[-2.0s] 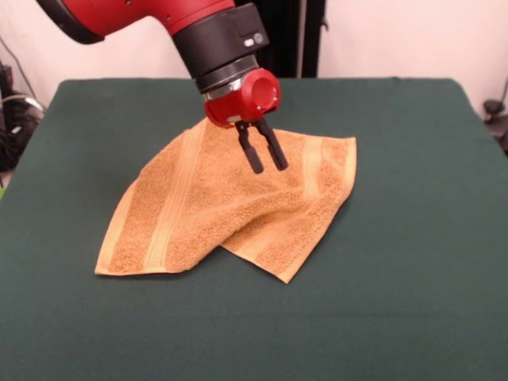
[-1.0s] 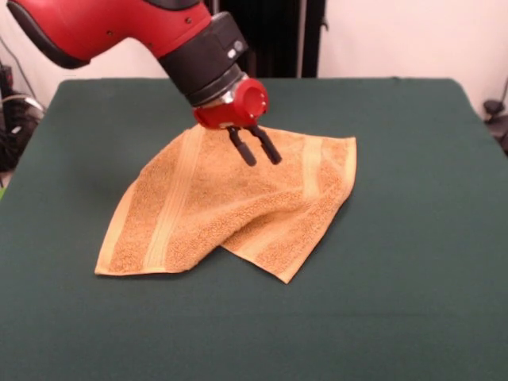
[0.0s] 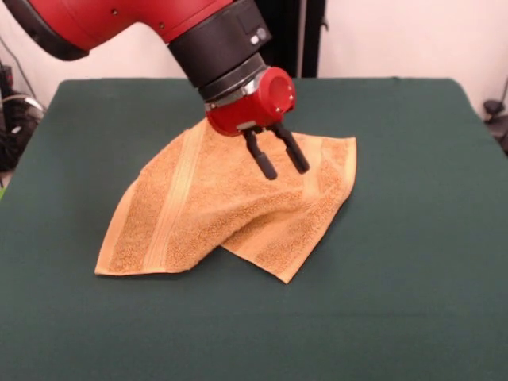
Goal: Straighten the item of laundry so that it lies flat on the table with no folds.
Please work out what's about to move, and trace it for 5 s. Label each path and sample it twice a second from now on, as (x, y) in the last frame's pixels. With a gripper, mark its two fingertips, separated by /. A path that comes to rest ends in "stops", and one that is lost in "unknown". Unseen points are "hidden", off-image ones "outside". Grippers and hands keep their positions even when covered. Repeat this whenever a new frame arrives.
orange towel: (229, 198) (229, 198) (229, 198) (229, 198) (229, 198) (229, 198) (229, 199) (229, 200) (229, 201) (230, 201) (238, 210)
gripper: (305, 170)/(280, 174) (295, 203)/(270, 206) (322, 220)/(297, 222) (342, 230)/(316, 231) (333, 229)/(306, 232) (325, 229)/(297, 233) (321, 238)/(292, 242) (325, 245)/(295, 248) (321, 247)/(293, 249) (317, 248)/(294, 250) (340, 262)/(314, 266)

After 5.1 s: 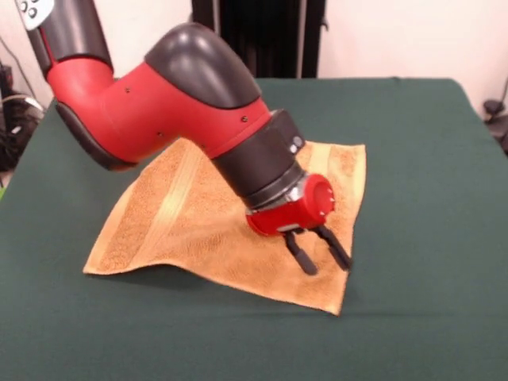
orange towel: (240, 213) (257, 237) (264, 242) (270, 247) (283, 254) (297, 262) (303, 264) (305, 265) (310, 266) stops
gripper: (350, 268)/(323, 271) (390, 289)/(360, 295) (398, 294)/(368, 300) (405, 299)/(376, 304) (426, 307)/(395, 313) (451, 311)/(419, 318) (461, 313)/(428, 319) (463, 313)/(430, 320) (478, 310)/(443, 318) outside/(469, 248) (504, 171)/(452, 178)

